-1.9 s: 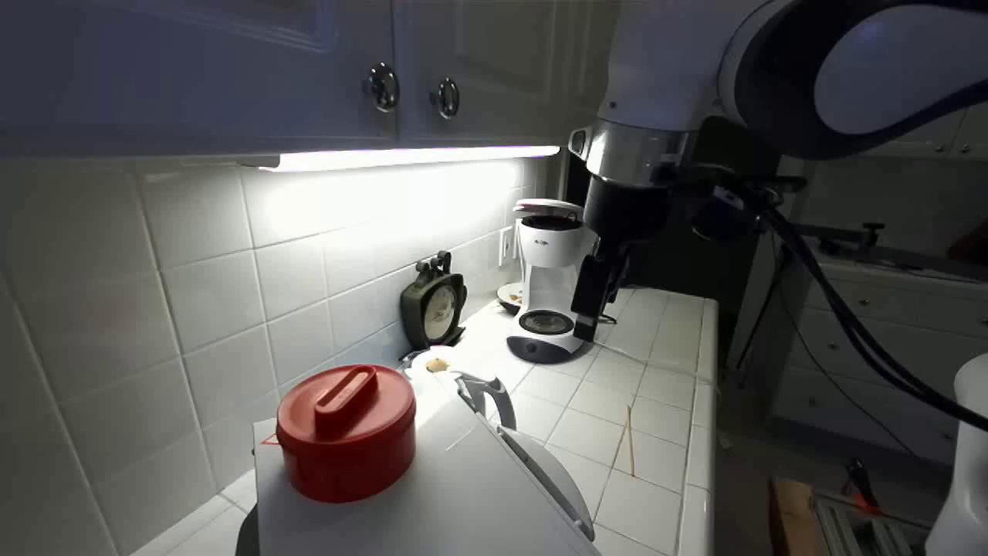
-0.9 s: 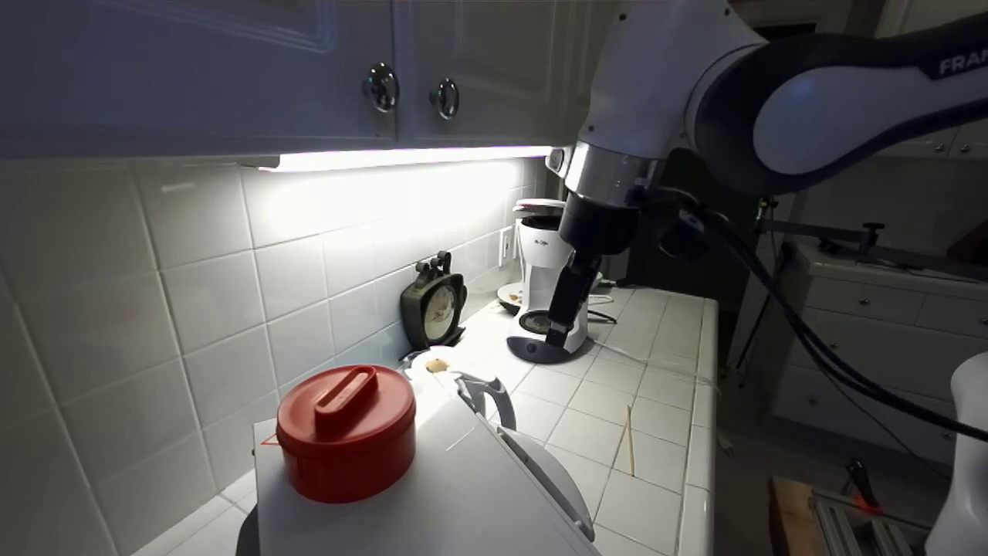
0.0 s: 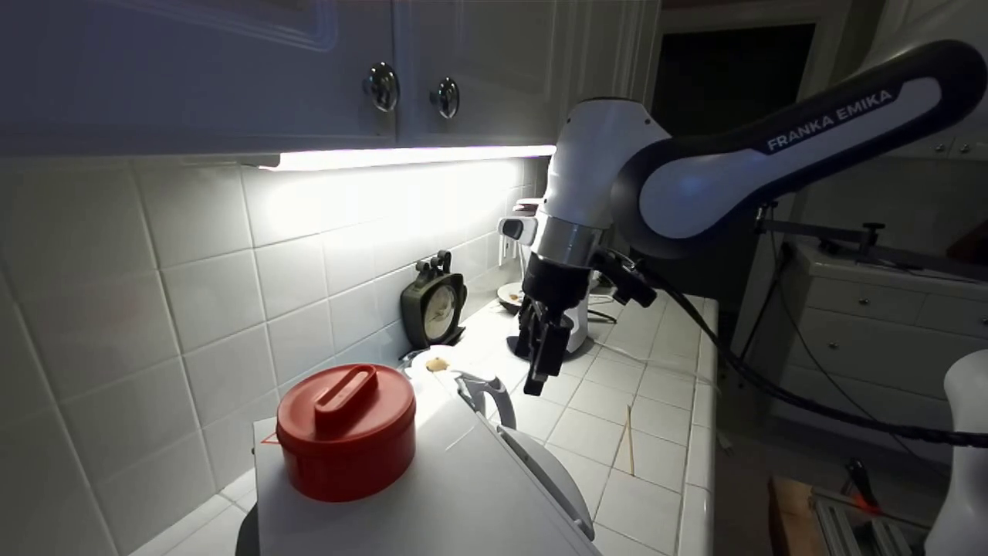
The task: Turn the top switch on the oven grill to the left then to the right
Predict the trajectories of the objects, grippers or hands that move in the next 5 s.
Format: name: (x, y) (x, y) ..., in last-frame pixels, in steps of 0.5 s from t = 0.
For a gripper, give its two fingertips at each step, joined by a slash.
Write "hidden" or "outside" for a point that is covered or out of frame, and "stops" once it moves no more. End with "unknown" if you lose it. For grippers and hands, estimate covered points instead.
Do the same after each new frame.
gripper: (522, 356)/(532, 391) (497, 373)/(509, 408) (476, 381)/(487, 414) (465, 400)/(471, 425) (464, 412)/(465, 418) (463, 412)/(465, 417) (462, 408)/(464, 415) (461, 402)/(464, 414) (458, 375)/(467, 410) (457, 393)/(459, 405) (455, 389)/(458, 404)

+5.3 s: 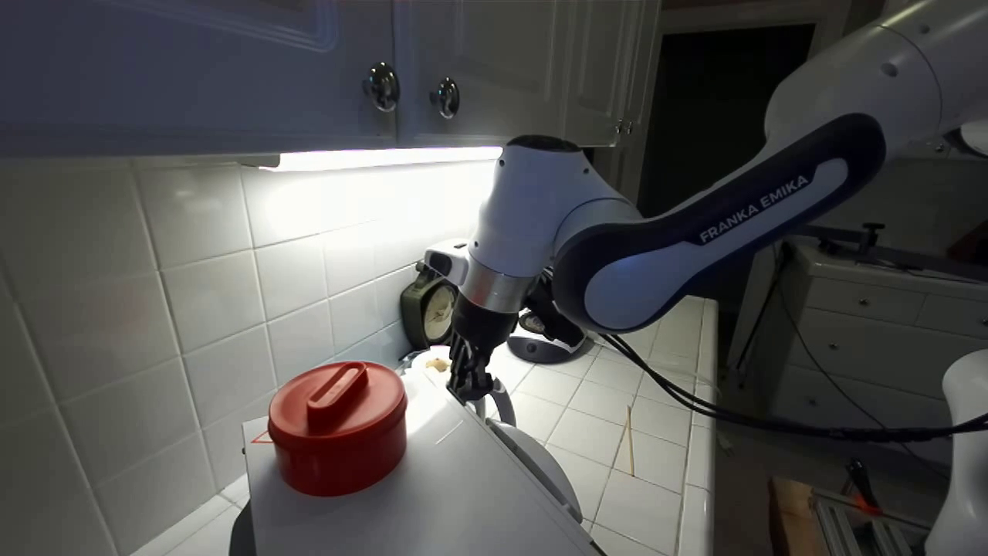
white toaster oven: (412, 479) (410, 479) (408, 480) (406, 481) (406, 483) (408, 485) (419, 486) (432, 485) (434, 485) (432, 486) (422, 488)
red lidded container: (337, 428) (334, 429) (331, 431) (329, 433) (328, 437) (329, 441) (342, 440) (357, 436) (362, 436) (359, 437) (347, 441)
gripper: (453, 393)/(455, 405) (450, 398)/(451, 405) (449, 398)/(451, 405) (447, 399)/(449, 406) (446, 401)/(449, 409) (452, 405)/(455, 411) (464, 404)/(467, 412) (484, 406)/(487, 414) (492, 397)/(499, 418) (497, 388)/(508, 439) (487, 400)/(496, 449)

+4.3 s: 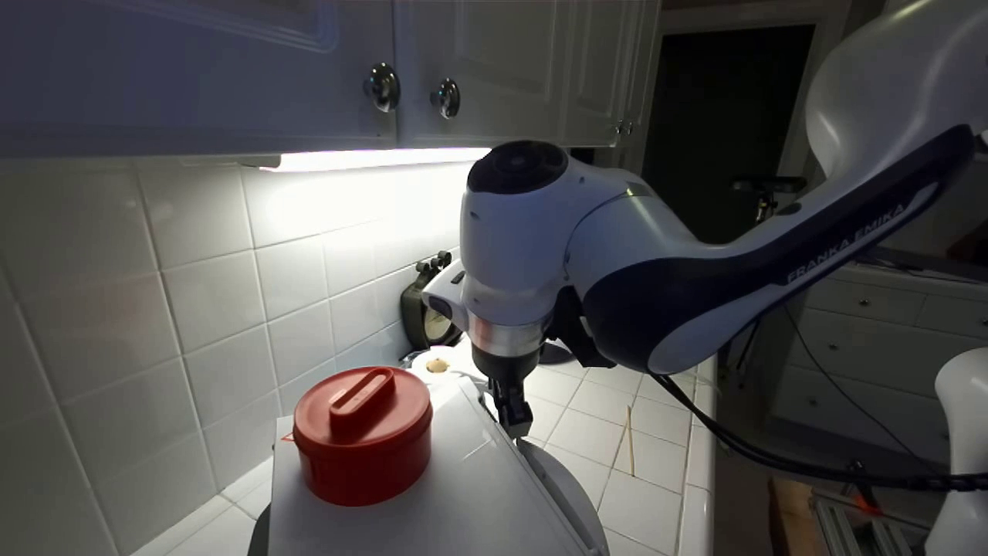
white toaster oven: (435, 485) (425, 487) (415, 489) (414, 490) (414, 490) (414, 490) (416, 490) stops
red lidded container: (363, 436) (351, 440) (340, 444) (338, 445) (338, 445) (339, 445) (342, 446) (344, 447) (348, 449) stops
gripper: (496, 386)/(506, 427) (491, 395)/(501, 447) (479, 409)/(487, 450) (475, 402)/(482, 443) (470, 412)/(476, 445) (469, 420)/(470, 429) (469, 422)/(471, 428) (478, 425)/(479, 430) (485, 429)/(486, 433) (488, 432)/(488, 435) (491, 437)/(491, 439)

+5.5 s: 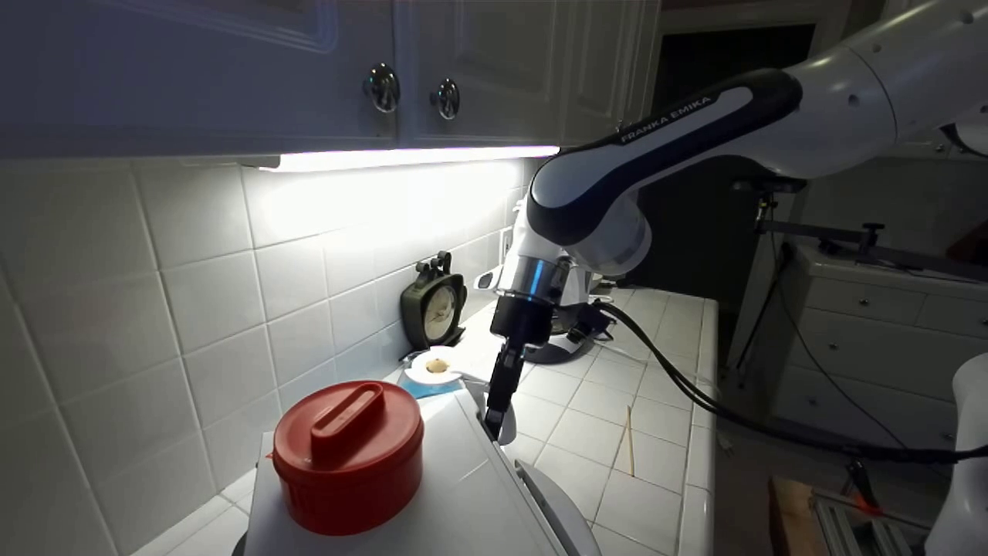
gripper: (492, 439)/(491, 441) (494, 443)/(493, 444) (495, 448)/(493, 449) (496, 449)/(493, 449) (496, 449)/(493, 449) (496, 450)/(492, 449) (508, 470)/(495, 467) (525, 470)/(497, 472) (543, 445)/(521, 463) (568, 394)/(556, 426) (567, 372)/(563, 405)

